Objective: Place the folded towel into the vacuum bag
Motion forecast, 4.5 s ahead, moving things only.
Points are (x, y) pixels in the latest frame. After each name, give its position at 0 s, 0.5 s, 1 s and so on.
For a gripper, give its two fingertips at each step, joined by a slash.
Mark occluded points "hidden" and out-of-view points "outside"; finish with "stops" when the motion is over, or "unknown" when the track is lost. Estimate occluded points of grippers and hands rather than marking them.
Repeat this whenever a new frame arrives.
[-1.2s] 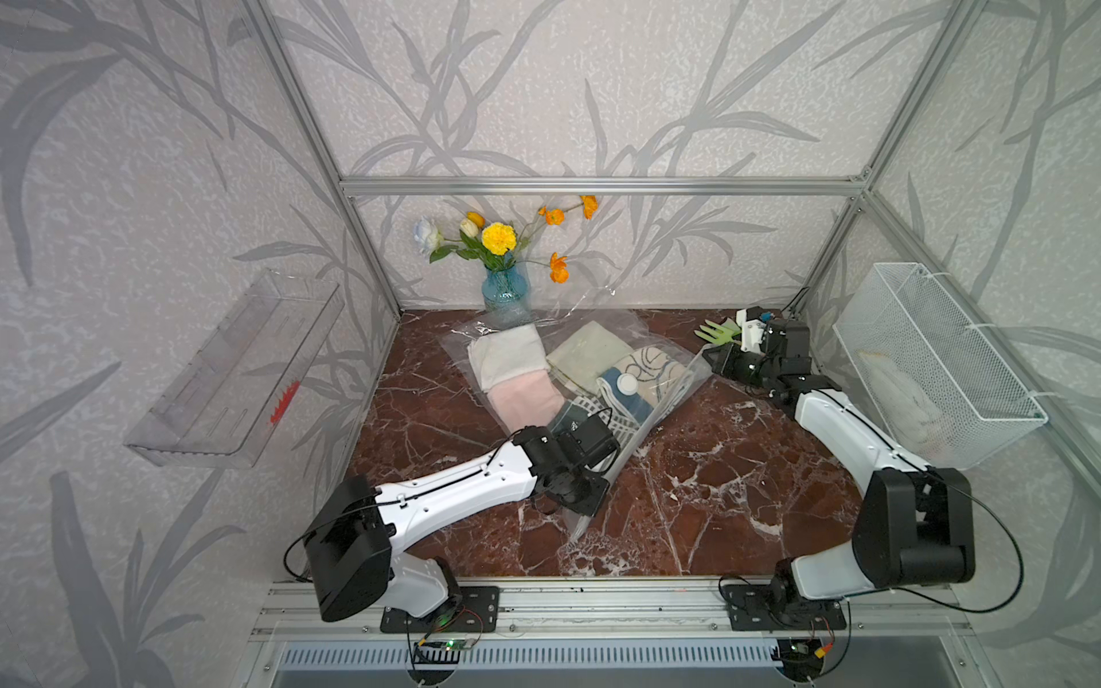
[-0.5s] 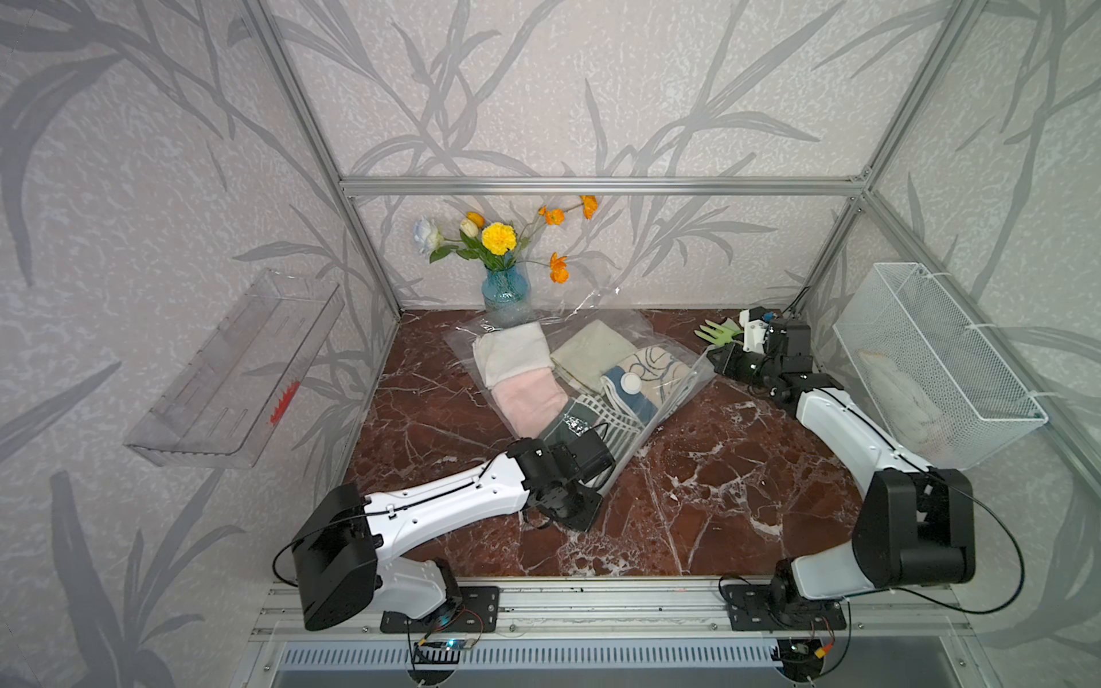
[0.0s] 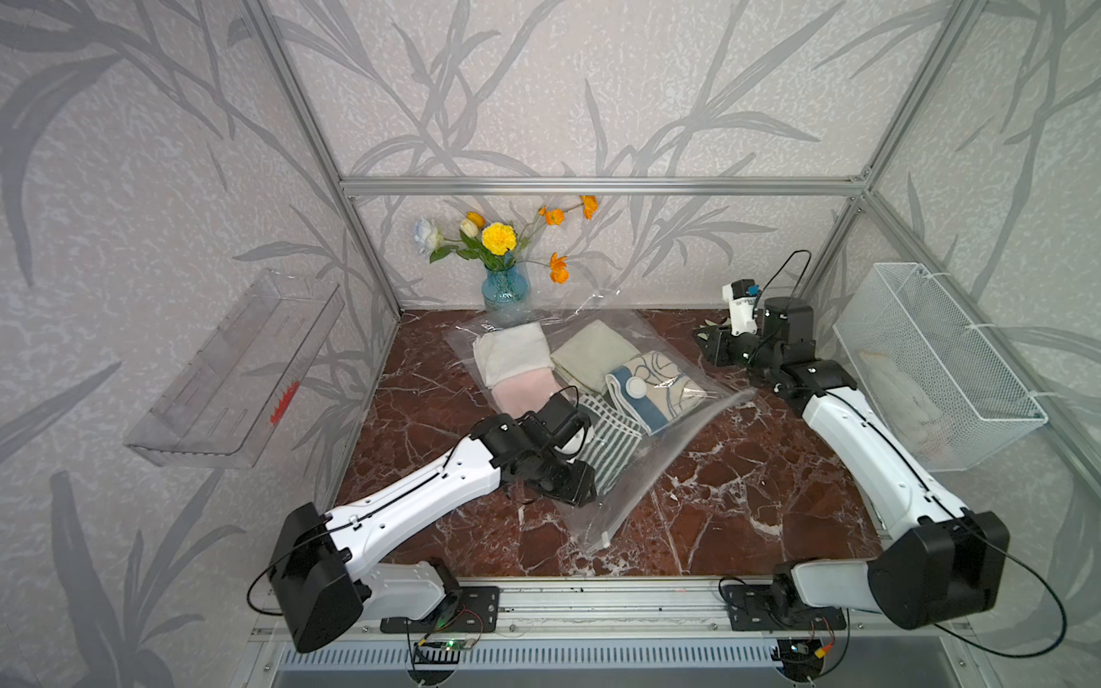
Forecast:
clear plastic vacuum bag: (594, 406) (594, 409) (592, 412) (588, 417) (585, 423) (581, 432) stops
green and white striped towel: (595, 442) (594, 444) (586, 446) (573, 451) (560, 455) (542, 464) stops
blue and cream patterned towel: (654, 390) (650, 390) (647, 395) (640, 404) (634, 412) (629, 432) stops
pale green folded towel: (597, 356) (597, 356) (595, 358) (592, 361) (589, 364) (590, 378) stops
pink folded towel: (530, 397) (530, 397) (526, 397) (520, 395) (513, 394) (510, 402) stops
robot's left gripper: (571, 492)/(595, 499) (567, 429)/(589, 430) (558, 437)/(579, 437) (516, 432)/(539, 428) (538, 432)/(564, 430) (488, 421)/(530, 416) (415, 425)/(461, 409) (417, 410)/(460, 399) stops
robot's right gripper: (691, 334)/(705, 333) (677, 412)/(692, 411) (651, 426)/(665, 425) (603, 501)/(615, 495) (648, 423)/(661, 422) (656, 429)/(676, 426) (717, 404)/(759, 402) (716, 402)/(754, 401) (705, 402)/(745, 398) (705, 405)/(745, 399)

